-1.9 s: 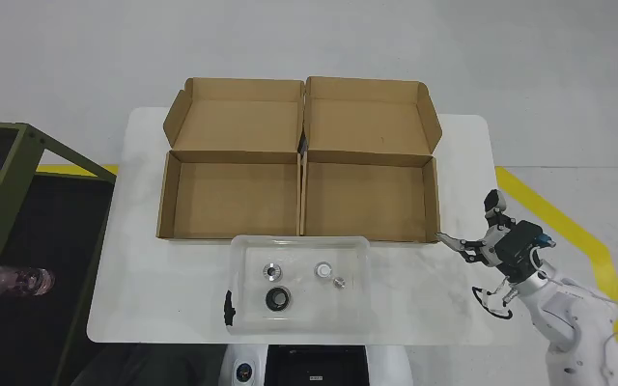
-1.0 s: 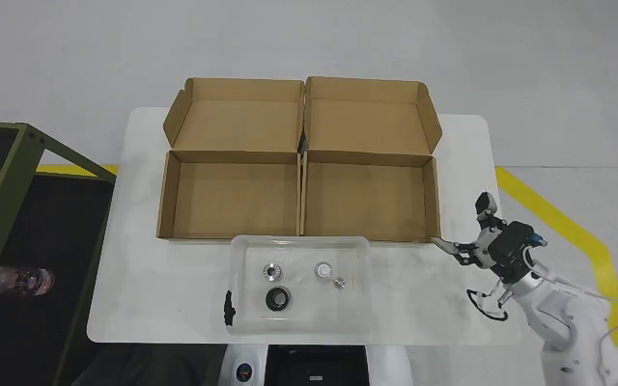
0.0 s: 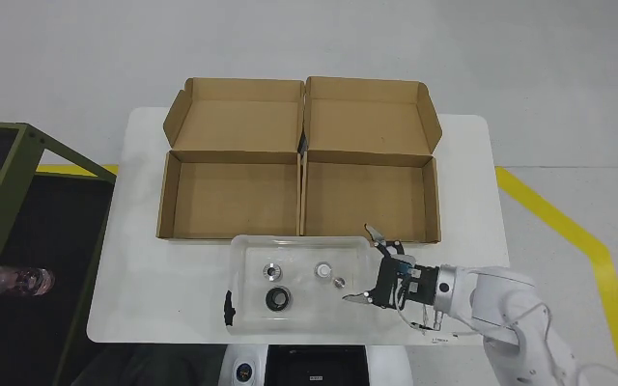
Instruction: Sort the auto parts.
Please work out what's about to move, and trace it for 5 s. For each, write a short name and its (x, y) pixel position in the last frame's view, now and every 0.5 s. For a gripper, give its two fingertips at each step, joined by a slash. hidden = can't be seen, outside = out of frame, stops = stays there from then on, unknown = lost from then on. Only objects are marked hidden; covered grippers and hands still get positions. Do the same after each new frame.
white plastic bottle: (323, 270) (323, 270) (323, 270) (322, 271) (315, 277) (313, 275) (326, 247) (333, 212) (333, 187) (332, 175) (332, 171)
robot's right gripper: (344, 302)/(361, 229) (323, 311)/(333, 239) (315, 320)/(320, 250) (312, 300)/(317, 252) (306, 286)/(307, 268) (302, 287)/(304, 267) (314, 260)/(317, 238) (325, 218)/(331, 199) (323, 190)/(331, 174) (322, 174)/(330, 162) (324, 168)/(333, 157)

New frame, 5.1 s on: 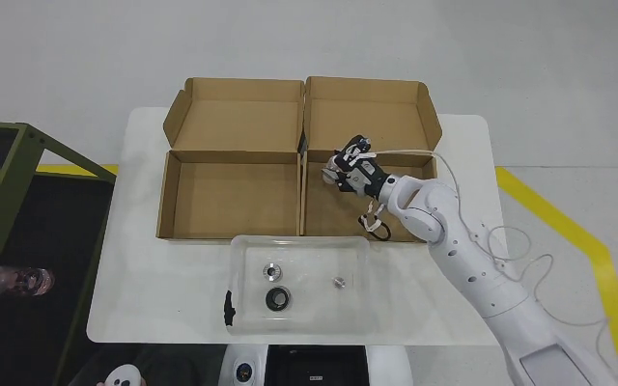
robot's right gripper: (323, 169)/(333, 158) (320, 177)/(336, 158) (319, 167)/(337, 143) (316, 201)/(330, 169) (312, 254)/(322, 212) (318, 281)/(324, 238) (323, 296)/(326, 255) (329, 301)/(330, 265) (331, 295)/(331, 266) (328, 282)/(328, 281) (321, 293)/(320, 279)

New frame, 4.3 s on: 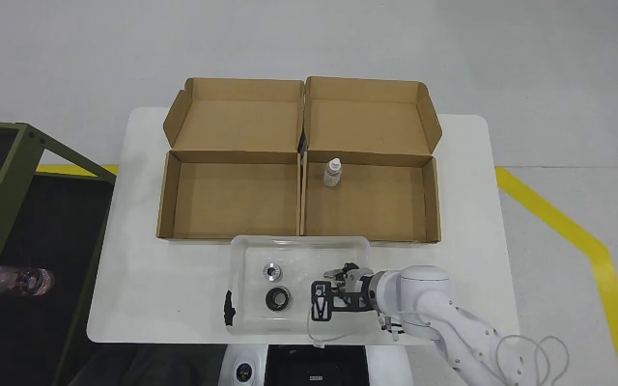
robot's right gripper: (330, 286)/(330, 277) (323, 282)/(323, 281) (326, 305)/(323, 283) (333, 305)/(327, 281) (333, 310)/(325, 283) (322, 302)/(321, 269) (309, 308)/(309, 274) (295, 310)/(294, 275) (302, 322)/(309, 255) (304, 321)/(312, 251) (298, 333)/(315, 270)

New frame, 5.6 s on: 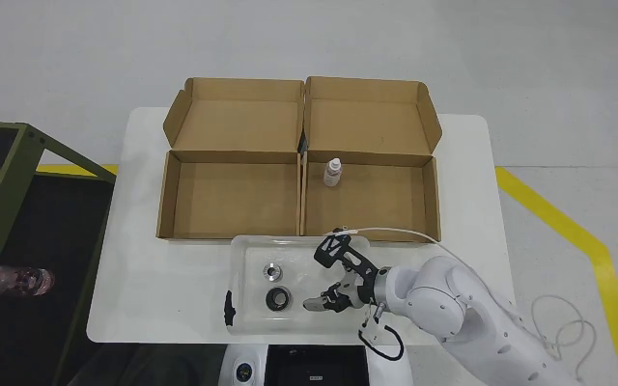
small glass bottle with silver cap: hidden hidden hidden hidden hidden (372, 280) (373, 281) (362, 292) (344, 302) (332, 307) (337, 309)
clear plastic bin: (299, 286) (299, 286) (317, 289) (334, 291) stops
silver metal flange: (272, 272) (272, 272) (286, 278) (300, 281) stops
black bearing ring: (278, 298) (278, 298) (295, 304) (311, 307) stops
robot's right gripper: (304, 309)/(339, 263) (306, 310)/(346, 271) (315, 305)/(358, 275) (336, 290)/(382, 267) (333, 303)/(381, 279) (325, 310)/(371, 285) (332, 302)/(377, 278) (337, 304)/(377, 284) (344, 303)/(368, 290) (337, 310)/(362, 294) (329, 317)/(352, 300)

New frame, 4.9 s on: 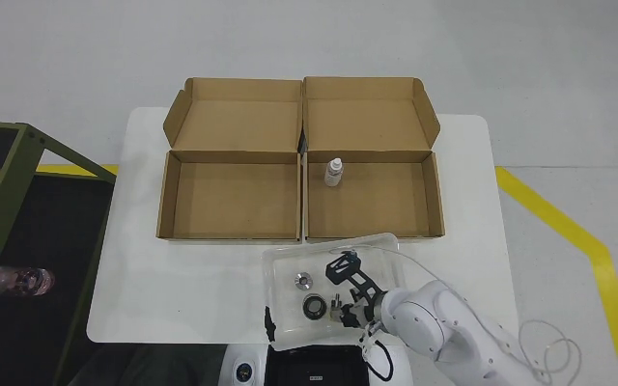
small glass bottle with silver cap: (336, 308) (339, 310) (344, 311) (346, 307) (342, 309) (341, 312) (342, 311) (343, 309) (350, 293) (354, 283) (355, 278)
robot's right gripper: (329, 317)/(353, 300) (331, 312)/(351, 298) (339, 306)/(356, 296) (343, 305)/(350, 301) (345, 290)/(346, 290) (338, 306)/(355, 293) (333, 314)/(350, 299) (339, 307)/(343, 304) (346, 291)/(350, 288) (348, 278)/(352, 275) (352, 273)/(355, 271)

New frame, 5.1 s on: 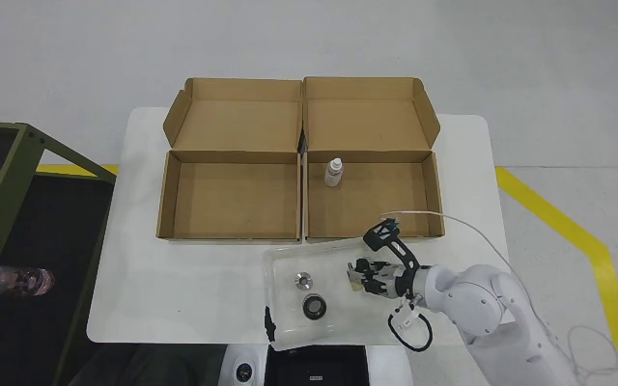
small glass bottle with silver cap: (353, 277) (346, 278) (347, 252) (355, 213) (359, 191) (350, 194) (343, 199) (327, 210) (314, 217) stops
robot's right gripper: (350, 273)/(353, 271) (342, 274)/(344, 272) (346, 249)/(347, 248) (355, 209)/(356, 208) (361, 183)/(362, 183) (347, 188)/(350, 188) (341, 195)/(345, 194) (335, 201)/(348, 196) (326, 222)/(342, 203) (315, 282)/(332, 221) (311, 298)/(329, 226)

